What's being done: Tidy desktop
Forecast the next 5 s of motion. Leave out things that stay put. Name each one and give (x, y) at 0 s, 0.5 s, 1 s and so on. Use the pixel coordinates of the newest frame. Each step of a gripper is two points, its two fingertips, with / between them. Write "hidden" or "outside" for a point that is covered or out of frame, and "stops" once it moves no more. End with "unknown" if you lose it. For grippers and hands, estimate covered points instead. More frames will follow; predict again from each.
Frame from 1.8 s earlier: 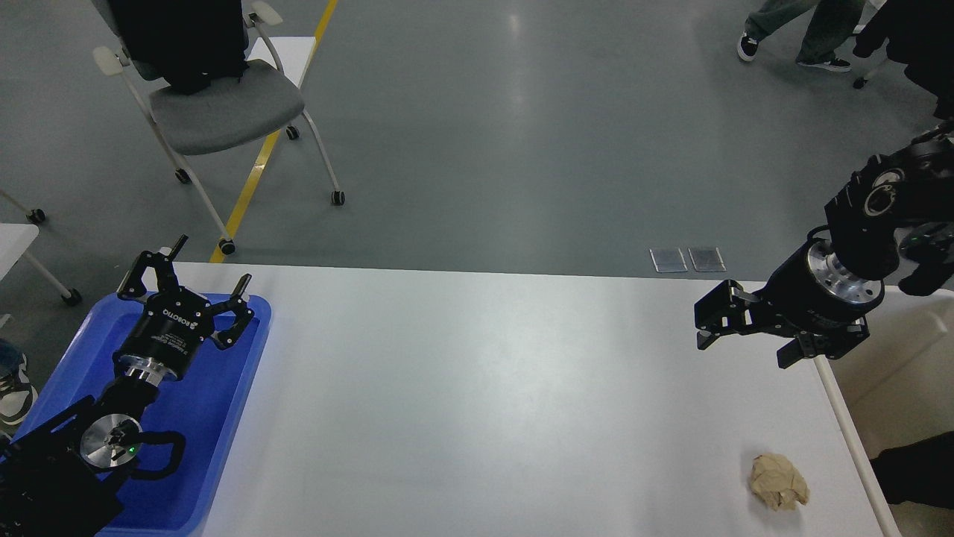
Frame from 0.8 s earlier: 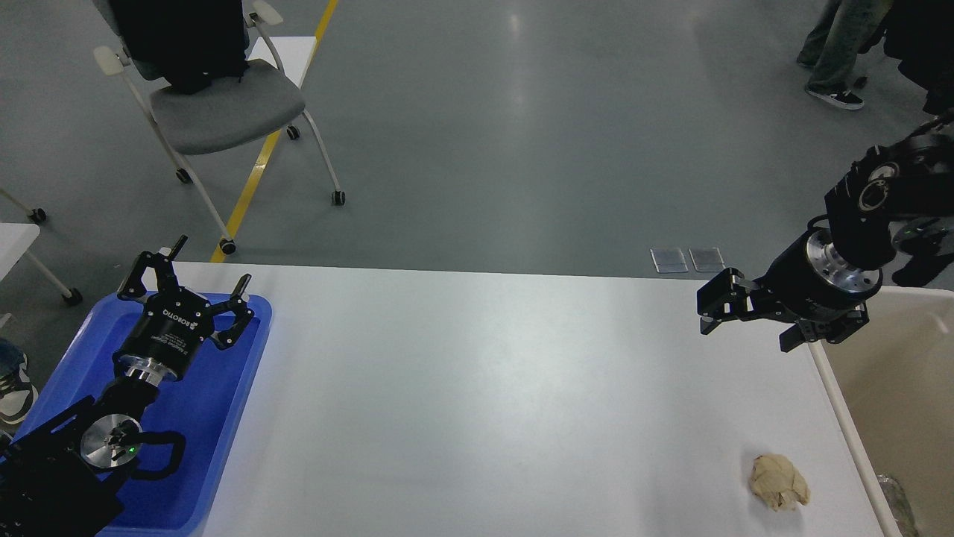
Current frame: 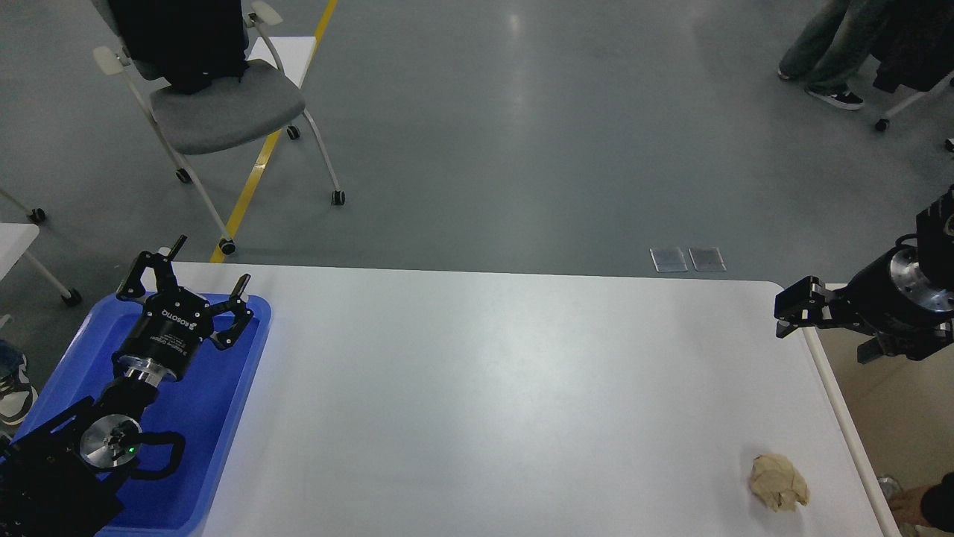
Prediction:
crumpled brown paper ball: (778, 482) (778, 482) (778, 482) (778, 482) (779, 482) (781, 484) (790, 487) (802, 486) (799, 423) (794, 349) (809, 307)
robot's right gripper: (780, 327)/(851, 354) (779, 394)/(850, 405) (735, 436)/(800, 446) (729, 458)/(792, 466) (737, 455)/(800, 463) (739, 464)/(802, 472) (755, 462)/(782, 464) (775, 474)/(775, 474) (768, 417)/(768, 417) (743, 321)/(743, 321) (753, 291)/(753, 291)

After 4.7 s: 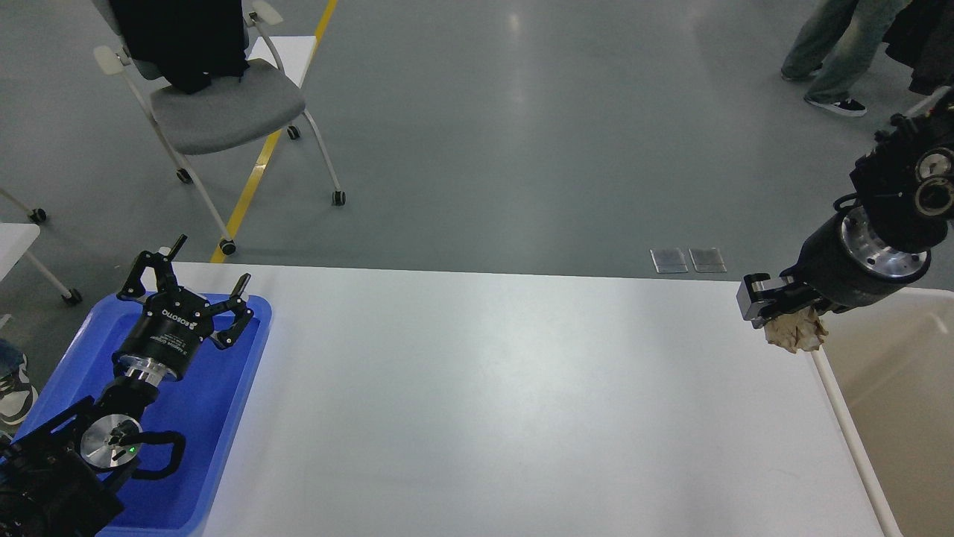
crumpled brown paper ball: (794, 325) (818, 295) hidden hidden hidden hidden (872, 442) hidden hidden hidden hidden
robot's right gripper: (748, 305)/(748, 305) (768, 273)/(768, 273) (935, 265)/(935, 265) outside outside outside (946, 350)/outside outside (937, 118)/(911, 184) outside/(900, 81) (892, 84)/(834, 135)

